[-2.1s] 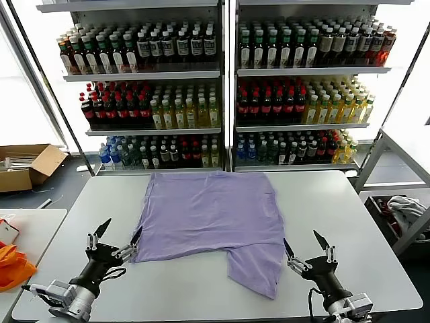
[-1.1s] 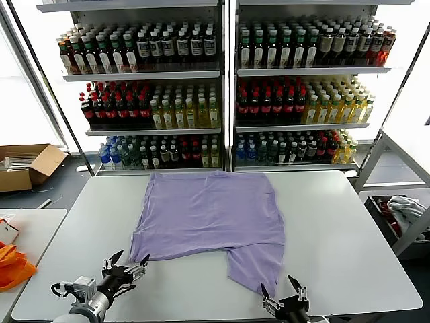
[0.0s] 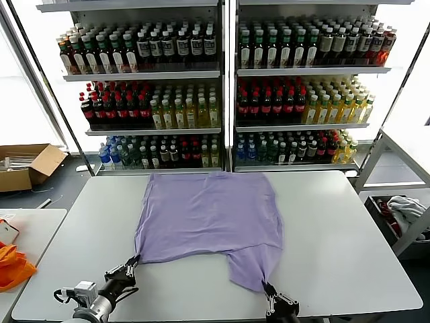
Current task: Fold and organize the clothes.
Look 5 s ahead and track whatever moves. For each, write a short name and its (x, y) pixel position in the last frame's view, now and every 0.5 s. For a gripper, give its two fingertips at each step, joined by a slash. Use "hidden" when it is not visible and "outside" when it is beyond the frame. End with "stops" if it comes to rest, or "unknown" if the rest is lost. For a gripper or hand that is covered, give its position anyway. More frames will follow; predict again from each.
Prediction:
purple t-shirt: (214, 221) (212, 230) (204, 237) (203, 231) (203, 224) (204, 223) (204, 223) (204, 223) (202, 231) (199, 248) (196, 256)
robot's left gripper: (139, 254)/(140, 254) (130, 262)/(131, 262) (114, 275)/(115, 275) (121, 246)/(123, 247) (128, 222)/(129, 222) (118, 222)/(130, 223) (120, 240)/(143, 240) (130, 245)/(138, 245) (131, 254)/(132, 254) (121, 281)/(123, 281) (89, 280)/(109, 282)
robot's right gripper: (268, 283)/(266, 284) (271, 290)/(269, 291) (272, 269)/(269, 270) (270, 231)/(268, 232) (259, 215)/(257, 216) (273, 220)/(258, 224) (285, 244)/(261, 249) (278, 251)/(269, 252) (273, 260)/(271, 261) (273, 282)/(271, 283) (296, 255)/(278, 262)

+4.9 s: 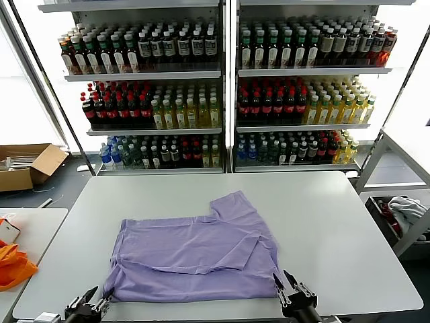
purple t-shirt: (196, 256) (196, 256) (196, 256) (196, 256) (196, 256) (196, 256) (196, 256) (196, 259) (199, 266) (201, 273) (202, 275)
robot's left gripper: (97, 286)/(113, 286) (77, 252)/(107, 257) (103, 231)/(127, 237) (116, 223)/(138, 227) (126, 222)/(137, 224) (131, 224)/(133, 224) (131, 216)/(132, 216) (118, 226)/(120, 227) (110, 257)/(111, 257) (106, 261)/(113, 263) (107, 241)/(130, 244)
robot's right gripper: (291, 263)/(276, 268) (291, 218)/(267, 227) (265, 194)/(245, 201) (250, 198)/(231, 204) (242, 197)/(228, 202) (234, 198)/(232, 199) (238, 193)/(237, 194) (263, 217)/(261, 217) (278, 262)/(276, 262) (294, 262)/(282, 264) (326, 251)/(298, 253)

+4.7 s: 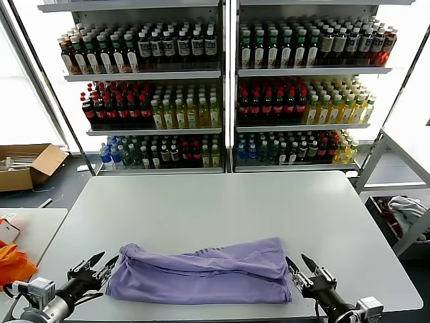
purple t-shirt: (202, 275) (202, 275) (201, 275) (200, 276) (200, 276) (200, 277) (200, 277) (201, 277) (176, 276) (138, 274) (136, 274)
robot's left gripper: (106, 251)/(120, 255) (112, 242)/(139, 245) (126, 250)/(139, 251) (127, 249)/(129, 249) (123, 262)/(125, 262) (108, 273)/(121, 273) (101, 284)/(131, 280) (118, 283)/(133, 281) (106, 270)/(108, 270) (33, 248)/(35, 247) (121, 236)/(123, 236)
robot's right gripper: (308, 253)/(289, 255) (330, 252)/(301, 254) (335, 250)/(305, 252) (335, 248)/(305, 250) (336, 246)/(306, 248) (337, 243)/(307, 246) (336, 243)/(307, 245) (336, 242)/(306, 244) (332, 239)/(303, 242) stops

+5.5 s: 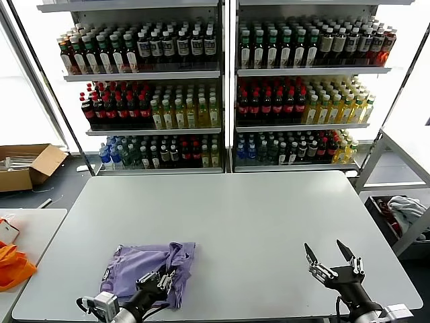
purple t-shirt: (148, 275) (150, 275) (150, 275) (151, 275) (150, 275) (120, 272) (70, 267) (57, 257) (104, 262) (157, 267) (177, 266)
robot's left gripper: (174, 261)/(178, 262) (156, 244)/(176, 247) (101, 250)/(129, 249) (107, 265)/(133, 264) (116, 268)/(129, 267) (113, 268)/(116, 267) (45, 254)/(48, 253) (23, 224)/(26, 224) (124, 249)/(126, 248) (193, 254)/(199, 254) (192, 236)/(208, 234)
robot's right gripper: (334, 243)/(304, 246) (331, 242)/(301, 245) (332, 242)/(301, 246) (331, 244)/(300, 247) (331, 243)/(301, 247) (332, 244)/(301, 247) (328, 244)/(298, 247) (331, 241)/(301, 244) (330, 237)/(300, 240) (315, 243)/(286, 246) (268, 254)/(242, 257)

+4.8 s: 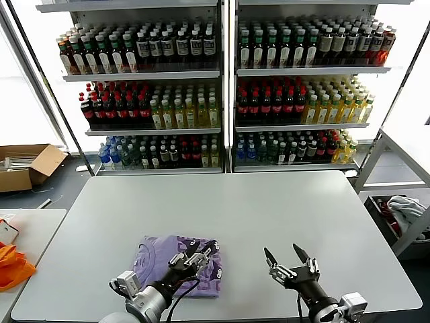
purple t-shirt: (177, 266) (177, 266) (176, 266) (177, 266) (205, 265) (212, 264) stops
robot's left gripper: (202, 244)/(214, 243) (171, 229)/(191, 225) (159, 226)/(177, 220) (149, 226)/(167, 220) (143, 226)/(161, 219) (144, 226)/(163, 218) (142, 229)/(161, 222) (140, 229)/(159, 221) (122, 228)/(144, 222) (103, 227)/(128, 222) (96, 233)/(122, 228)
robot's right gripper: (290, 248)/(262, 251) (237, 267)/(212, 270) (216, 272)/(202, 274) (214, 270)/(212, 270) (245, 265)/(242, 266) (259, 237)/(241, 240) (223, 237)/(197, 244) (225, 222)/(198, 230) (279, 207)/(251, 211) (309, 224)/(279, 226) (317, 233)/(286, 236)

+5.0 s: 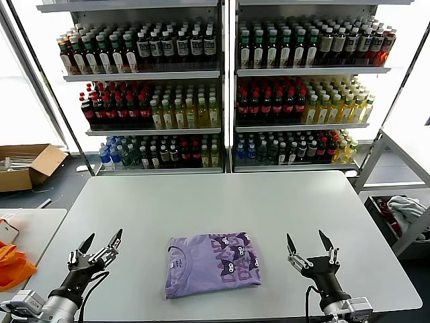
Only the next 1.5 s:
robot's left gripper: (96, 233)/(122, 228) (93, 234)/(119, 229) (90, 233)/(116, 229) (88, 233)/(114, 228)

